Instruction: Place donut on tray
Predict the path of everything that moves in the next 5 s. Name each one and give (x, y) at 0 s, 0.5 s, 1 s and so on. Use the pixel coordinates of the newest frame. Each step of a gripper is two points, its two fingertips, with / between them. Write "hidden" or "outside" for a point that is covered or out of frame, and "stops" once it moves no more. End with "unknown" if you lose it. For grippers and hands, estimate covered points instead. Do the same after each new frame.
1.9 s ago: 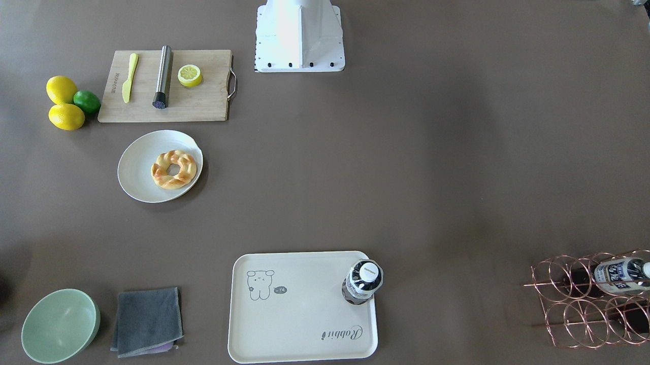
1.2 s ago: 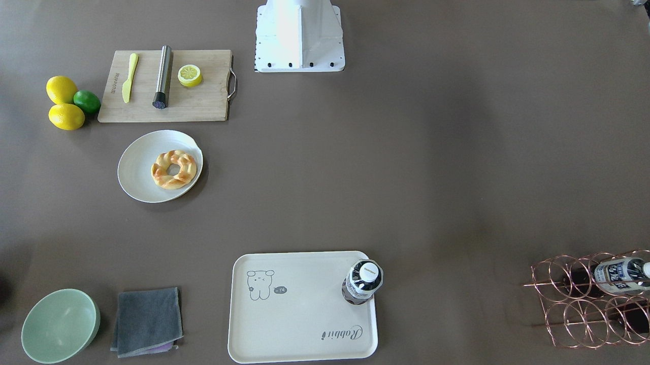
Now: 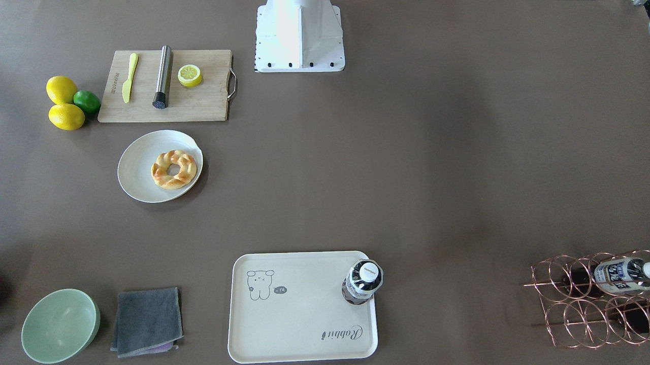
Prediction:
left gripper: outside outside outside outside outside outside outside outside outside (121, 168)/(86, 167) (135, 167)/(102, 167)

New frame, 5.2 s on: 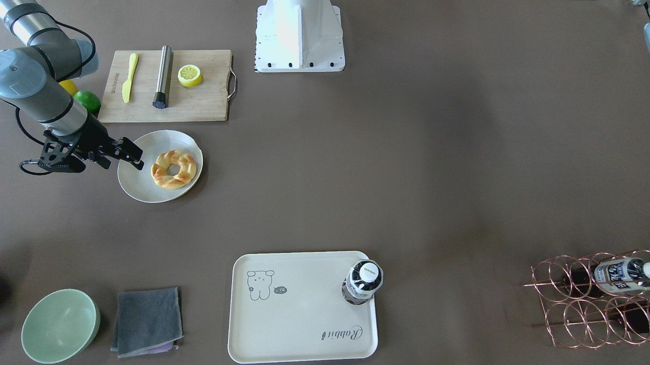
white plate: (160, 166) (160, 166) (164, 172) (167, 191) (170, 212) (173, 234) (210, 257) (250, 279) (279, 297) (284, 299) (286, 301)
golden twisted donut: (174, 169) (174, 169) (177, 176) (181, 196) (185, 218) (190, 240) (225, 263) (263, 285) (292, 303) (297, 306) (300, 308)
left gripper: (141, 166)/(109, 166) (133, 169)/(127, 169) (129, 168)/(126, 168) (129, 185)/(126, 186) (130, 205)/(126, 206) (130, 225)/(126, 226) (168, 246)/(164, 247) (209, 267)/(206, 268) (241, 284)/(235, 283) (252, 288)/(231, 283) (233, 278)/(203, 272)

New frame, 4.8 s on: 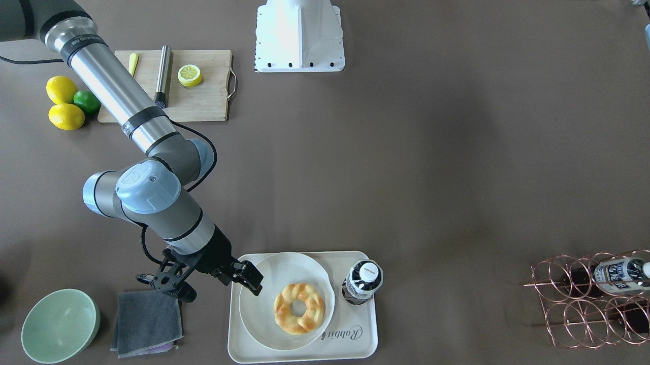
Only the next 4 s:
left gripper: (258, 291)/(229, 283) (196, 258)/(165, 255) (134, 224)/(102, 226) (66, 186)/(42, 191) (13, 155)/(0, 161) outside outside outside outside

